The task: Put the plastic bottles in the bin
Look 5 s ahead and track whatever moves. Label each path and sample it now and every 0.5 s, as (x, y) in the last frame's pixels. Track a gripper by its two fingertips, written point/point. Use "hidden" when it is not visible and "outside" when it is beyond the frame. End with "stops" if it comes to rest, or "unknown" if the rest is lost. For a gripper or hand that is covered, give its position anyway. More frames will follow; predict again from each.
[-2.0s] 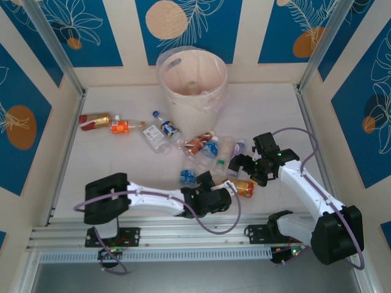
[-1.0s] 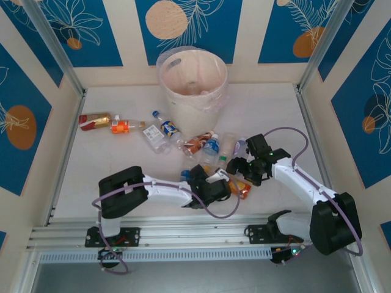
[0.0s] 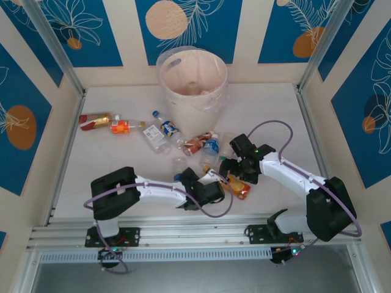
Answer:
clear bottle with purple label: (239, 156) (239, 156) (241, 155) (241, 155) (243, 147) (247, 126) (233, 77) (203, 49) (195, 52) (191, 57) (188, 63)
white bin with plastic liner: (193, 91) (193, 91) (193, 91) (193, 91) (193, 91) (193, 91) (192, 90) (185, 84) stops
robot's left gripper: (190, 171)/(205, 187) (196, 167)/(212, 182) (200, 163)/(218, 177) stops
robot's right gripper: (224, 174)/(244, 179) (229, 169)/(248, 175) (230, 161)/(246, 168) (234, 160)/(248, 166) (234, 164)/(245, 167) (241, 142)/(251, 145) (222, 94)/(232, 95) (195, 69)/(204, 70) (189, 70)/(197, 70) (184, 69)/(193, 68) (178, 73)/(189, 69)

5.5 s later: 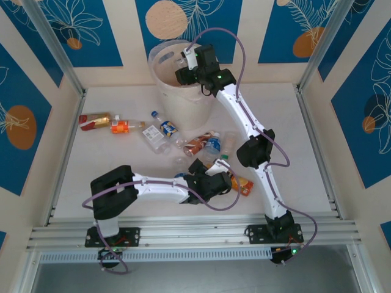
water bottle with blue label and white cap: (181, 175) (181, 175) (181, 175) (181, 175) (182, 176) (182, 176) (182, 177) (182, 177) (180, 169) (176, 156) (178, 108)
robot's left gripper: (201, 162)/(218, 176) (200, 162)/(218, 176) (198, 162)/(216, 176) (197, 163)/(214, 177) (190, 162)/(209, 174) (158, 159)/(182, 163) (165, 167)/(188, 168) (172, 173)/(191, 174) (173, 173)/(187, 174) (166, 155)/(181, 155) (169, 97)/(185, 97)
robot's right gripper: (179, 73)/(191, 68) (179, 68)/(193, 62) (211, 76)/(230, 73) (247, 145)/(265, 150) (240, 172)/(260, 179) (232, 177)/(255, 181) (231, 175)/(254, 179) (232, 175)/(254, 179) stops

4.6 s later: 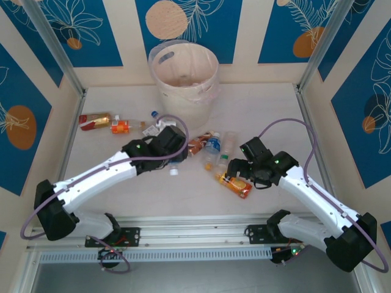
water bottle with blue label and white cap: (175, 153) (178, 96) (183, 63) (182, 66) (182, 69) (181, 73) (181, 76) (181, 78) stops
robot's left gripper: (167, 147)/(182, 147) (170, 86)/(186, 86) (173, 49)/(189, 48) (169, 46)/(185, 47) (173, 54)/(188, 57) (171, 59)/(186, 63) (172, 62)/(187, 66) (171, 62)/(188, 67) (170, 60)/(191, 65) (158, 38)/(183, 43) (138, 73)/(164, 75)
robot's right gripper: (233, 171)/(256, 176) (231, 171)/(254, 175) (225, 172)/(248, 175) (223, 173)/(247, 176) (221, 175)/(244, 178) (221, 176)/(244, 180) (221, 176)/(245, 180) (222, 176)/(245, 179) (226, 175)/(250, 179) (225, 180)/(248, 184) (222, 183)/(245, 185)

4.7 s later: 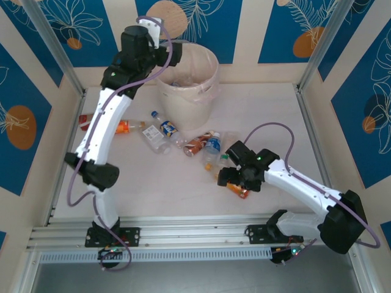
orange juice bottle with yellow cap: (230, 182) (230, 182) (230, 182) (230, 182) (226, 182) (220, 168) (212, 143) (202, 71) (189, 49) (184, 54) (189, 58)
robot's left gripper: (149, 41)/(176, 45) (132, 88)/(158, 90) (124, 107)/(149, 108) (120, 123)/(145, 123) (115, 124)/(140, 123) (114, 125)/(139, 124) (114, 129)/(140, 128) (119, 138)/(143, 136) (123, 144)/(146, 142) (123, 147)/(146, 144) (124, 148)/(147, 145)
robot's right gripper: (224, 183)/(246, 186) (222, 180)/(245, 182) (220, 179)/(243, 177) (218, 183)/(240, 176) (216, 188)/(232, 179) (216, 182)/(226, 175) (203, 144)/(214, 138) (193, 63)/(205, 61) (180, 40)/(191, 38) (177, 51)/(186, 49) (184, 54)/(193, 53)

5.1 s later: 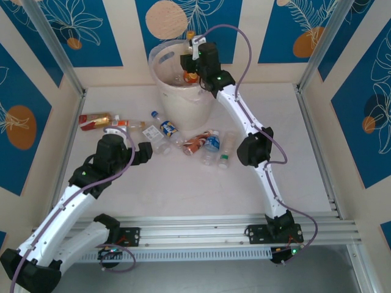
orange juice bottle with yellow cap: (191, 58) (188, 64) (189, 70) hidden hidden hidden hidden hidden hidden hidden hidden
robot's left gripper: (124, 147)/(147, 145) (123, 147)/(146, 145) (123, 147)/(146, 145) (123, 148)/(145, 144) (115, 137)/(139, 131) (102, 125)/(124, 114) (93, 129)/(108, 113) (92, 123)/(104, 106) (96, 129)/(106, 112) (98, 132)/(106, 115) (101, 131)/(106, 118)
robot's right gripper: (183, 56)/(192, 54) (180, 62)/(191, 59) (178, 62)/(194, 59) (178, 57)/(198, 51) (183, 47)/(208, 40) (212, 90)/(238, 87) (225, 120)/(249, 120) (226, 130)/(250, 131) (229, 133)/(253, 134) (230, 134)/(254, 136) (231, 136)/(256, 137)

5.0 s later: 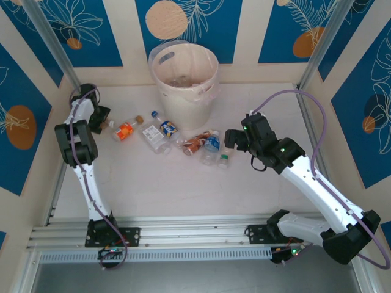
bottle with red and gold label: (95, 120) (88, 102) (95, 84) (125, 67) (154, 50) (173, 43) (175, 53) (180, 63) (188, 78) stops
robot's left gripper: (101, 131)/(106, 118) (95, 117)/(101, 105) (99, 88)/(108, 75) (132, 66)/(145, 59) (164, 42)/(178, 39) (171, 55)/(185, 54) (172, 63)/(187, 63) (170, 67)/(187, 68) (169, 67)/(188, 68) (160, 46)/(183, 46) (134, 55)/(161, 54)
robot's right gripper: (231, 136)/(256, 137) (233, 134)/(258, 137) (237, 135)/(261, 139) (235, 138)/(260, 142) (231, 143)/(255, 145) (229, 146)/(253, 147) (229, 146)/(254, 148) (229, 147)/(254, 148) (229, 147)/(254, 148) (228, 147)/(253, 149) (225, 146)/(250, 147)

